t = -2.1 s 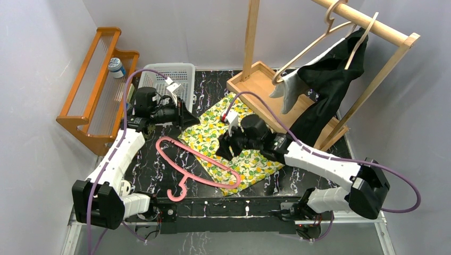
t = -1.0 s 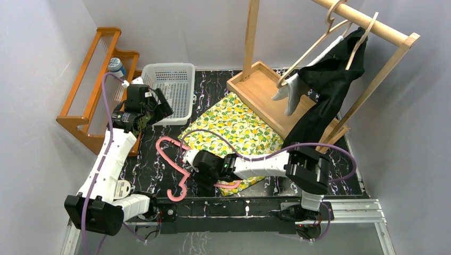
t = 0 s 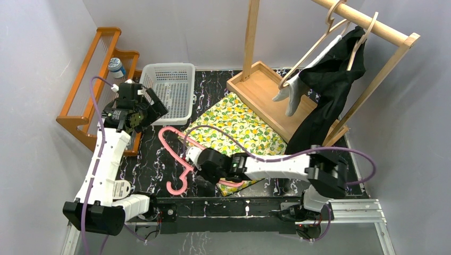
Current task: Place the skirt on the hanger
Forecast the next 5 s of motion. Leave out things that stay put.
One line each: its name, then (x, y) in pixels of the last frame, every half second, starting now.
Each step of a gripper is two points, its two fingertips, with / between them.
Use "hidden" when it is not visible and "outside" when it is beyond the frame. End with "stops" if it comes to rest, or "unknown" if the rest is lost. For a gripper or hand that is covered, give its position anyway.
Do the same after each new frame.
pink plastic hanger: (196, 163) (203, 156) (204, 148) (205, 136) (207, 122) (200, 115) (192, 113) (191, 114) (188, 115) (180, 129) (169, 147)
robot's left gripper: (149, 123)/(166, 111) (163, 141)/(176, 125) (181, 142)/(190, 128) (162, 134)/(169, 118) (171, 130)/(179, 122) (171, 124)/(180, 118) (173, 117)/(179, 111) (184, 115)/(188, 112) (182, 114)/(183, 113) (184, 139)/(186, 138) (175, 158)/(176, 158)
robot's right gripper: (205, 177)/(206, 175) (212, 175)/(213, 173) (210, 165)/(211, 163) (216, 150)/(217, 149) (206, 132)/(208, 132) (196, 130)/(198, 130) (184, 127)/(186, 127) (184, 128)/(186, 127) (182, 131)/(189, 129) (215, 151)/(224, 146) (223, 171)/(229, 166)

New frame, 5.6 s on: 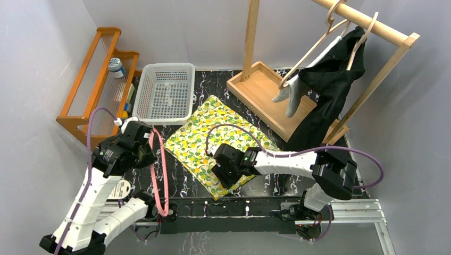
pink plastic hanger: (156, 170) (158, 172) (160, 174) (165, 167) (170, 156) (174, 146) (170, 156) (167, 161) (162, 165) (159, 168) (159, 170)
yellow lemon-print skirt: (219, 147) (219, 147) (219, 147) (230, 147) (234, 147) (234, 147) (234, 147) (228, 148) stops
white plastic basket: (165, 94) (165, 94) (165, 94) (165, 94) (167, 88) (169, 80) stops
robot's left gripper: (151, 159)/(152, 159) (150, 165)/(152, 164) (154, 162)/(155, 162) (159, 156)/(160, 155) (165, 137)/(167, 137) (166, 138)/(168, 137) (159, 150)/(160, 149) (155, 154)/(156, 153) (151, 155)/(152, 155) (151, 156)/(152, 155) (147, 159)/(148, 158)
robot's right gripper: (223, 186)/(229, 180) (216, 149)/(226, 144) (222, 128)/(232, 125) (239, 129)/(249, 127) (232, 117)/(242, 115) (218, 142)/(226, 139) (195, 138)/(200, 136) (188, 141)/(193, 138) (181, 140)/(189, 135) stops

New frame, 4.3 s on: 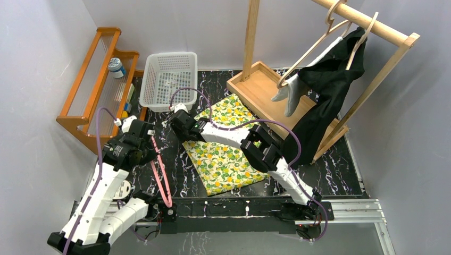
pink plastic hanger: (159, 168) (159, 170) (158, 172) (162, 168) (169, 160) (178, 153) stops
robot's left gripper: (149, 156)/(151, 155) (149, 157)/(151, 156) (147, 159)/(148, 158) (154, 158)/(155, 157) (167, 153)/(168, 152) (172, 149)/(173, 148) stops
robot's right gripper: (182, 138)/(191, 133) (183, 139)/(192, 133) (180, 140)/(188, 134) (184, 136)/(184, 136) (197, 122)/(197, 122) (191, 120)/(191, 120) (190, 125)/(190, 125) (192, 129)/(201, 127) (201, 160)/(209, 156) (198, 172)/(206, 166) (197, 169)/(204, 163)

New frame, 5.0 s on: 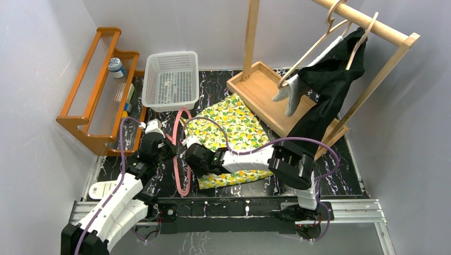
yellow lemon-print skirt: (228, 147) (227, 146) (226, 145) (221, 150) stops
robot's left gripper: (173, 147)/(175, 146) (173, 147)/(174, 146) (173, 147)/(174, 146) (173, 147)/(174, 146) (173, 147)/(174, 147) (173, 147)/(175, 147) (174, 147)/(175, 147) (174, 148)/(175, 147) (175, 148)/(177, 148) (178, 147)/(179, 146) (182, 146)/(184, 146)
robot's right gripper: (197, 170)/(205, 164) (201, 165)/(201, 165) (199, 159)/(199, 159) (188, 157)/(188, 157) (189, 156)/(195, 153) (196, 176)/(200, 172) (188, 181)/(190, 179) (186, 182)/(188, 179) (190, 143)/(198, 139) (188, 136)/(196, 134) (189, 135)/(192, 135)

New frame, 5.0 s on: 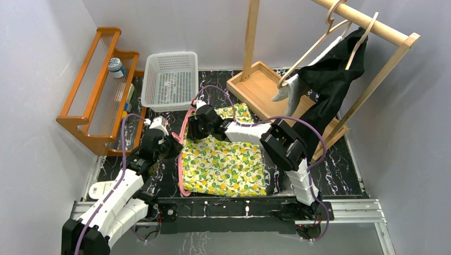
pink plastic hanger: (185, 150) (187, 151) (187, 150) (187, 149) (188, 148) (188, 147) (190, 147) (191, 147) stops
robot's left gripper: (181, 146)/(182, 146) (182, 147)/(183, 146) (182, 146)/(184, 146) (182, 146)/(184, 145) (183, 145)/(184, 144) (184, 145)/(185, 144) (184, 144)/(185, 144) (187, 143)/(188, 143) (190, 144)/(192, 144) stops
robot's right gripper: (188, 136)/(193, 134) (195, 134)/(197, 134) (201, 145)/(208, 141) (203, 187)/(206, 177) (203, 190)/(203, 187) (191, 182)/(191, 182) (204, 189)/(206, 179) (209, 190)/(209, 190) (199, 187)/(201, 180) (214, 151)/(222, 143) (225, 132)/(233, 128)

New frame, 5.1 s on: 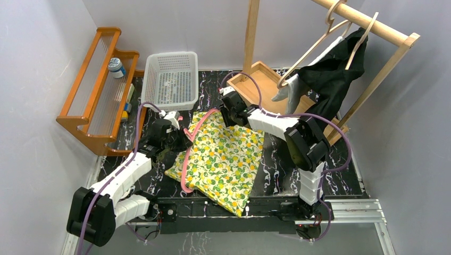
robot's right gripper: (227, 122)/(233, 119) (229, 123)/(238, 118) (230, 121)/(230, 121) (227, 122)/(236, 117) (233, 127)/(238, 125) (235, 124)/(235, 124) (232, 121)/(232, 121) (229, 118)/(237, 115) (226, 141)/(234, 136) (228, 146)/(228, 146) (221, 141)/(221, 141)

